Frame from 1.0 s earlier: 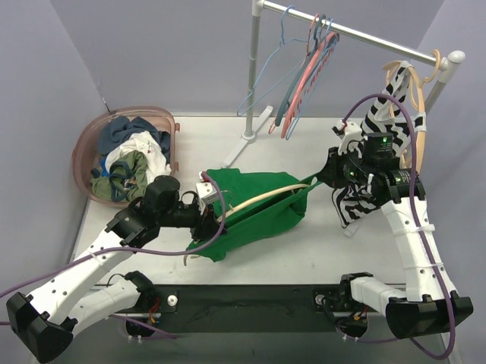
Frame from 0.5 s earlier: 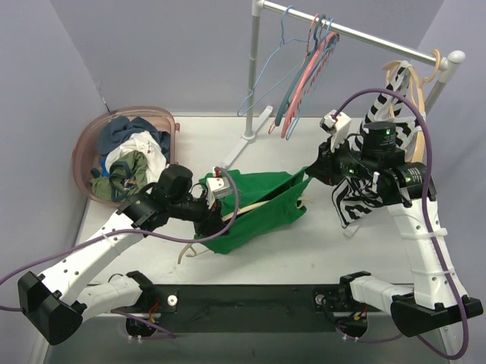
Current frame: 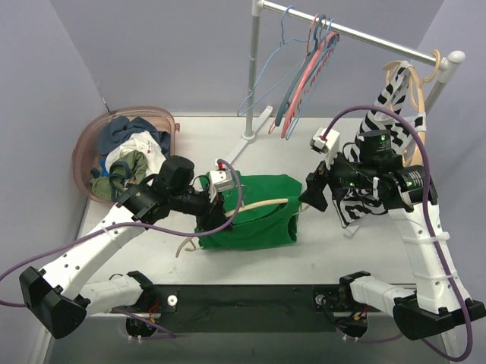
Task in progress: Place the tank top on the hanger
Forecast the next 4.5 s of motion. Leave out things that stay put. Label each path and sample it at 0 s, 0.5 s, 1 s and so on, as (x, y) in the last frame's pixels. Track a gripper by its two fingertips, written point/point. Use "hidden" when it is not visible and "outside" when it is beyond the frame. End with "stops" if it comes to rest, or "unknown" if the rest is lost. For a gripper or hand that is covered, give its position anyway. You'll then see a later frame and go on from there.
green tank top: (252, 213) (259, 217) (261, 225) (272, 231) (289, 228) (312, 206) (351, 167) (372, 146) stops
light wooden hanger with metal hook: (241, 213) (251, 227) (256, 226) (287, 224) (327, 213) (353, 183) (391, 134) (412, 107) (408, 106) (408, 105)
robot's left gripper: (232, 226)/(233, 229) (243, 240)/(242, 243) (246, 239)/(246, 243) (240, 217)/(243, 235) (200, 200)/(214, 224) (193, 217)/(207, 239) (190, 221)/(204, 242) (193, 220)/(207, 240) (195, 220)/(209, 240) (194, 214)/(209, 233)
robot's right gripper: (299, 198)/(311, 176) (309, 237)/(307, 207) (303, 240)/(299, 225) (306, 235)/(305, 232) (333, 231)/(334, 229) (352, 201)/(355, 200) (387, 145)/(390, 145) (409, 118)/(412, 119) (401, 122)/(405, 123) (389, 137)/(432, 136)

